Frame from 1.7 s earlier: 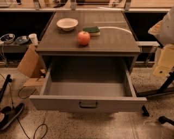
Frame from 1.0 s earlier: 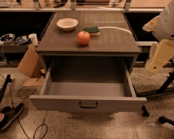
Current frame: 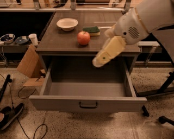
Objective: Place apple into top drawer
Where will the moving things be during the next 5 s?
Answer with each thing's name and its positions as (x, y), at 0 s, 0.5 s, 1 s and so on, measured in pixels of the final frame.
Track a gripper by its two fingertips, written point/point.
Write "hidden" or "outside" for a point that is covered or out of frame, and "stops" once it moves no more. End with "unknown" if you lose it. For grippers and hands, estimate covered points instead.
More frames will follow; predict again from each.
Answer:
red apple: (84, 38) (84, 38) (84, 38) (84, 38) (84, 38) (84, 38) (84, 38) (84, 38) (84, 38) (84, 38) (89, 36)
robot gripper with yellow fingers: (96, 64)/(99, 56) (92, 62)/(96, 55) (89, 60)/(93, 53) (84, 56)/(89, 50) (79, 49)/(82, 43) (73, 42)/(76, 37) (72, 40)/(75, 35) (73, 40)/(77, 34) (73, 40)/(77, 34) (75, 42)/(79, 35) (83, 41)/(86, 33)

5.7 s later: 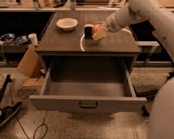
red apple: (98, 31) (105, 27) (107, 32) (104, 44) (98, 57) (93, 66) (89, 73) (87, 79) (87, 83) (88, 86) (89, 89)
robot gripper with yellow fingers: (94, 38)/(95, 30) (100, 35)/(101, 26) (102, 40)/(103, 31) (99, 52)/(100, 42) (93, 64)/(94, 55) (88, 73)/(89, 65) (85, 80)/(86, 72) (83, 86)/(84, 78) (83, 90)/(84, 82) (85, 92)/(86, 85) (87, 95)/(87, 88)

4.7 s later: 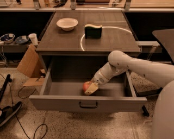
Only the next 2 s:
red apple: (88, 87) (89, 89) (93, 89) (95, 89) (96, 93)
robot gripper with yellow fingers: (86, 93)/(86, 86) (87, 95)/(87, 88) (90, 95)/(90, 88) (94, 95)/(94, 86) (96, 96)/(98, 84)

